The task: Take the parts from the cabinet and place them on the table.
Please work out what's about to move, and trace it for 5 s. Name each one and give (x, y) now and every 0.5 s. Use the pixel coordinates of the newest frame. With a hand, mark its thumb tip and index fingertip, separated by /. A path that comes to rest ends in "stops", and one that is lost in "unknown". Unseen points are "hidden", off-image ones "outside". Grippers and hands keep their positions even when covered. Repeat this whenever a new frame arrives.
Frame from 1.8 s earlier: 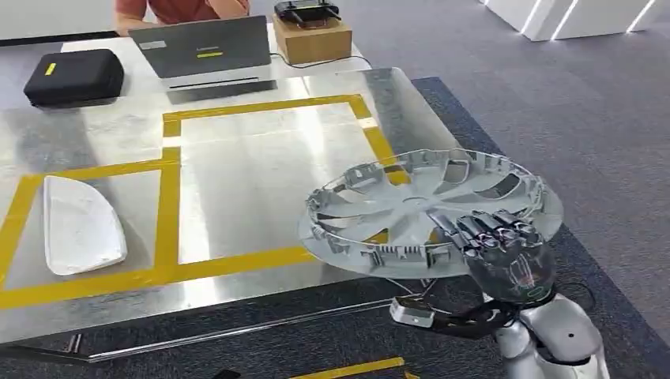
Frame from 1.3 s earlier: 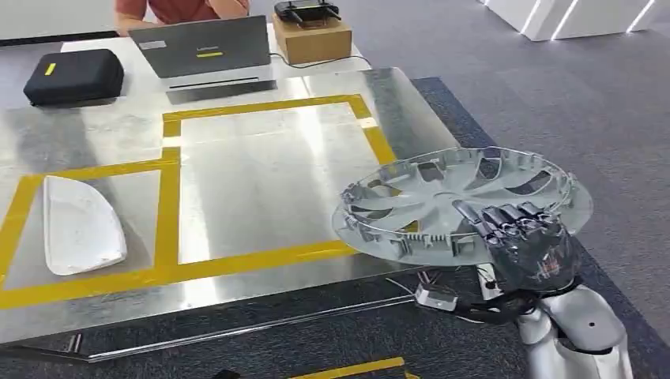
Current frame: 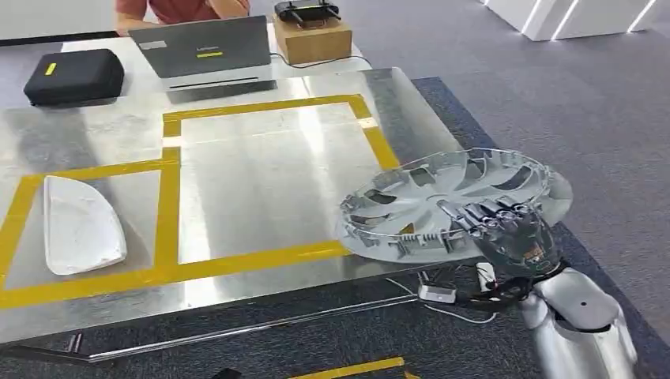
gray wheel cover: (453, 205) (413, 210) (385, 206) (359, 200) (340, 194) (343, 188) (346, 188) (339, 191) (326, 196) (322, 194) (311, 192)
right robot hand: (451, 235)/(441, 204) (415, 238)/(403, 209) (389, 234)/(378, 206) (366, 228)/(356, 203) (347, 222)/(339, 199) (352, 214)/(339, 188) (354, 214)/(342, 187) (338, 223)/(321, 200) (310, 237)/(283, 222) (300, 237)/(269, 219) (286, 232)/(244, 219)

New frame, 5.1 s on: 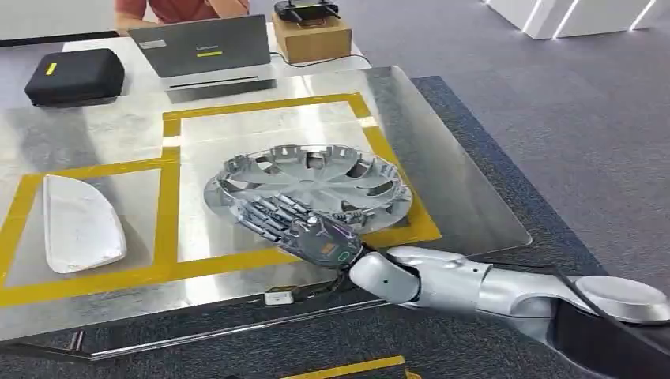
gray wheel cover: (308, 192) (292, 199) (297, 197) (321, 188) (357, 177) (378, 172) (398, 165) (398, 161) (377, 162) (326, 174) (329, 172)
right robot hand: (283, 230)/(238, 219) (264, 237)/(204, 226) (273, 233)/(222, 219) (318, 219)/(294, 198) (394, 199)/(400, 170) (431, 188)/(439, 154) (459, 182)/(476, 142) (459, 178)/(478, 135) (433, 177)/(446, 132) (337, 192)/(319, 148) (251, 234)/(194, 200)

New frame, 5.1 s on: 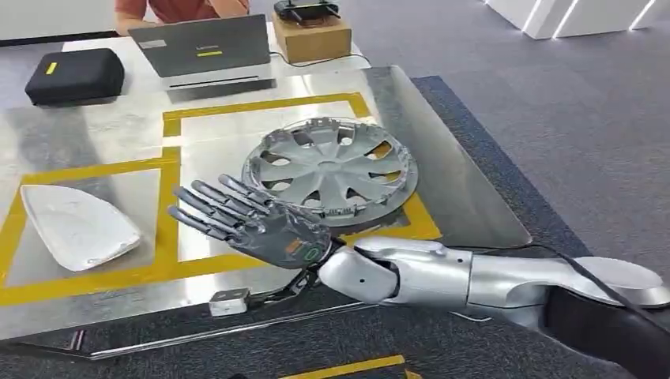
gray wheel cover: (330, 172) (331, 172) (321, 163) (314, 150) (307, 133) (301, 127) (301, 127) (300, 121) (268, 109) (280, 89) (273, 74)
white curved plastic cover: (79, 225) (76, 227) (75, 215) (75, 197) (80, 177) (80, 172) (80, 172) (80, 164) (62, 151) (79, 124) (90, 108)
right robot hand: (233, 243)/(169, 210) (218, 245)/(136, 214) (221, 251)/(146, 216) (231, 266)/(164, 225) (252, 298)/(204, 258) (359, 286)/(383, 248) outside outside outside outside outside

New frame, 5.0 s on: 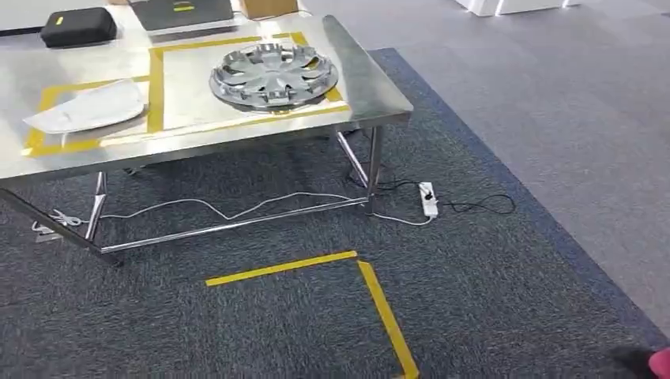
gray wheel cover: (273, 74) (288, 55) (292, 46) (292, 37) (279, 31) (288, 27) (302, 26) (345, 24) (433, 28) (528, 44) (622, 61)
white curved plastic cover: (90, 108) (113, 82) (127, 69) (136, 58) (131, 55) (139, 46) (154, 44) (202, 40) (289, 31) (379, 36) (469, 40)

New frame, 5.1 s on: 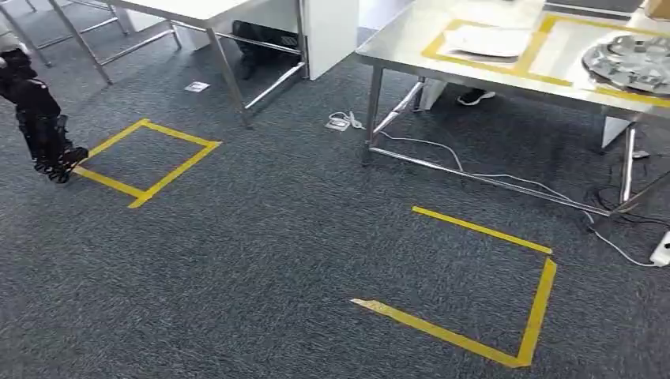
gray wheel cover: (641, 64) (667, 73) hidden hidden hidden hidden hidden hidden hidden hidden hidden
white curved plastic cover: (487, 41) (575, 51) (657, 75) hidden hidden hidden hidden hidden hidden hidden hidden

